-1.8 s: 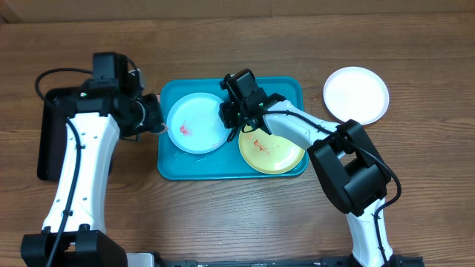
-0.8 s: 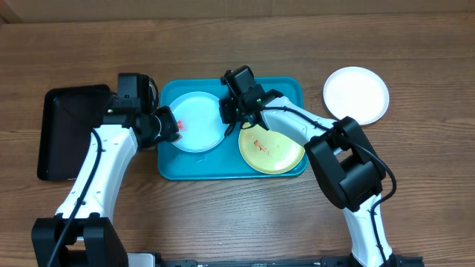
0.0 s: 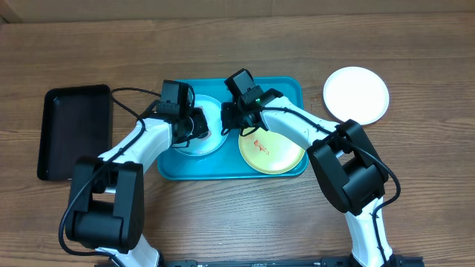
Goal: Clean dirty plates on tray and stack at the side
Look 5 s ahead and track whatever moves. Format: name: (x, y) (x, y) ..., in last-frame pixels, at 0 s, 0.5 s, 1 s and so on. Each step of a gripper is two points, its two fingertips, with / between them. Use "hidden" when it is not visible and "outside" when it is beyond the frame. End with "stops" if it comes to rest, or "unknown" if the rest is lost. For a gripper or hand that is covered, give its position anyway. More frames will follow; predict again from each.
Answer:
light blue plate: (197, 125) (197, 125) (197, 125) (197, 126) (196, 126) (196, 126) (195, 126) (194, 127) (191, 130) (198, 122) (203, 99)
pink and green sponge: (200, 123) (188, 119) (193, 120) (201, 120) (199, 119) (193, 119) (184, 120) (191, 119) (173, 138) (127, 117) (107, 118)
robot's left gripper: (199, 125)/(200, 125) (177, 125)/(178, 124) (197, 112)/(198, 112) (201, 124)/(206, 122) (190, 121)/(199, 117) (192, 116)/(192, 116) (167, 126)/(167, 125) (190, 116)/(190, 116) (163, 138)/(164, 137) (124, 109)/(125, 109) (86, 127)/(86, 127)
robot's right gripper: (228, 120)/(229, 120) (228, 121)/(229, 121) (228, 120)/(228, 120) (229, 121)/(229, 121) (229, 121)/(229, 121) (229, 121)/(229, 121) (228, 121)/(228, 121) (228, 121)/(228, 121) (225, 122)/(225, 122) (229, 118)/(229, 118) (221, 68)/(221, 67)

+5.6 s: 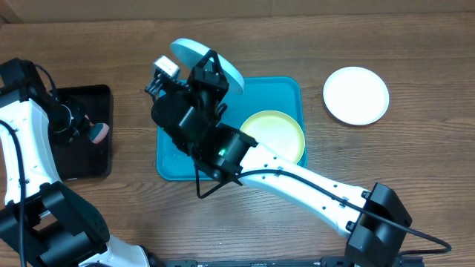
light blue plate: (208, 66) (271, 74) (334, 81) (358, 88) (356, 95) stops
yellow plate: (271, 142) (271, 142) (271, 142) (271, 142) (271, 142) (271, 142) (260, 142) (242, 143) (224, 142) (212, 142) (213, 143)
pink and green sponge: (92, 127) (95, 125) (98, 124) (99, 123) (99, 123) (99, 122) (100, 122) (161, 112) (205, 124) (225, 139) (219, 142)
robot's left gripper: (88, 126)/(88, 126) (88, 125)/(88, 125) (91, 122)/(92, 122) (95, 121)/(95, 120) (95, 120)/(95, 120) (95, 120)/(95, 120) (97, 119)/(97, 118) (161, 107)/(162, 107) (215, 123)/(216, 123) (223, 137)/(223, 137) (191, 137)/(192, 137)
robot's right gripper: (217, 56)/(217, 56) (299, 66)/(299, 66) (387, 95)/(387, 95) (366, 97)/(380, 112) (284, 104)/(310, 100) (279, 126)/(300, 118) (282, 128)/(287, 127) (267, 139)/(273, 139) (251, 137)/(252, 137) (245, 141)/(245, 141) (245, 141)/(245, 141)

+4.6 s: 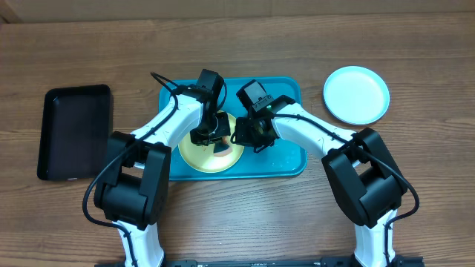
pink and green sponge: (221, 142) (218, 142) (215, 143) (216, 146) (218, 153) (195, 144) (168, 127) (109, 136) (85, 132) (81, 131) (84, 137)
robot's left gripper: (217, 139)/(218, 139) (182, 138)/(182, 138) (206, 135)/(207, 135) (215, 146)/(215, 146) (228, 155)/(228, 155) (183, 142)/(183, 142) (161, 123)/(161, 123) (104, 133)/(104, 133) (82, 127)/(83, 127) (74, 131)/(74, 131) (79, 136)/(80, 135)

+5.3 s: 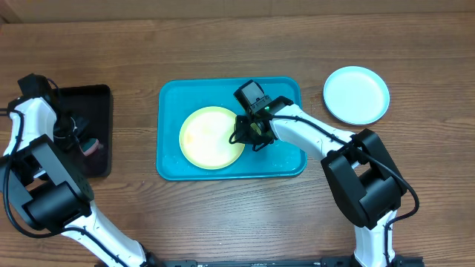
pink and green sponge: (85, 141) (77, 136) (69, 131) (143, 126) (204, 124) (214, 136) (198, 138) (217, 128) (206, 137) (203, 138) (200, 138)
robot's left gripper: (79, 138)/(79, 137) (75, 138)/(75, 138) (63, 127)/(63, 126) (124, 101)/(124, 101) (210, 122)/(210, 122) (214, 132)/(214, 132) (193, 134)/(193, 134) (219, 125)/(219, 125) (201, 135)/(201, 135) (211, 117)/(212, 117) (226, 128)/(226, 128)

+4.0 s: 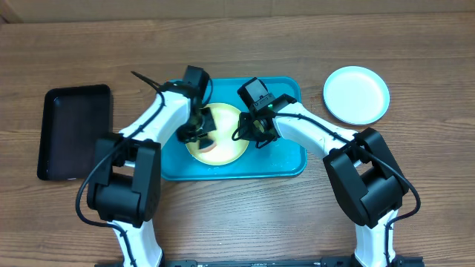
yellow plate: (217, 134) (216, 134) (215, 135) (215, 135) (215, 135) (215, 135) (215, 135) (215, 135) (212, 109) (204, 91) (194, 77)
pink and green sponge: (206, 137) (203, 138) (200, 138) (197, 139) (176, 105) (85, 116) (85, 129) (88, 133) stops
robot's left gripper: (201, 135)/(201, 135) (211, 117)/(212, 117) (226, 128)/(226, 128) (191, 135)/(191, 135) (175, 96)/(176, 95) (73, 114)/(73, 114) (80, 124)/(81, 123) (58, 122)/(75, 102) (44, 108)/(67, 76) stops
robot's right gripper: (250, 134)/(250, 134) (250, 134)/(250, 134) (250, 134)/(250, 134) (248, 134)/(249, 134) (248, 134)/(249, 134) (248, 134)/(249, 134) (248, 134)/(248, 134) (248, 134)/(249, 134) (258, 111)/(258, 111) (223, 80)/(223, 80) (201, 68)/(201, 67)

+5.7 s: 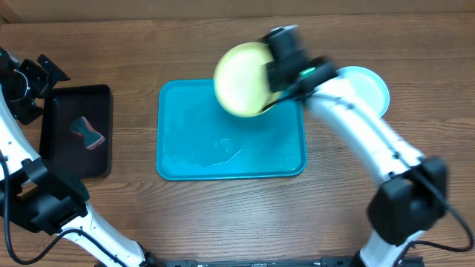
yellow plate: (248, 79) (355, 82) (356, 94) stops
robot's right gripper: (292, 70)/(292, 70) (393, 97)/(393, 97) (368, 92)/(396, 111) (378, 107)/(413, 127) (372, 137)/(409, 157) (367, 127)/(403, 144) (331, 158)/(369, 156) (335, 164)/(369, 164) (347, 149)/(381, 149) (350, 148)/(388, 149) (351, 148)/(390, 149)

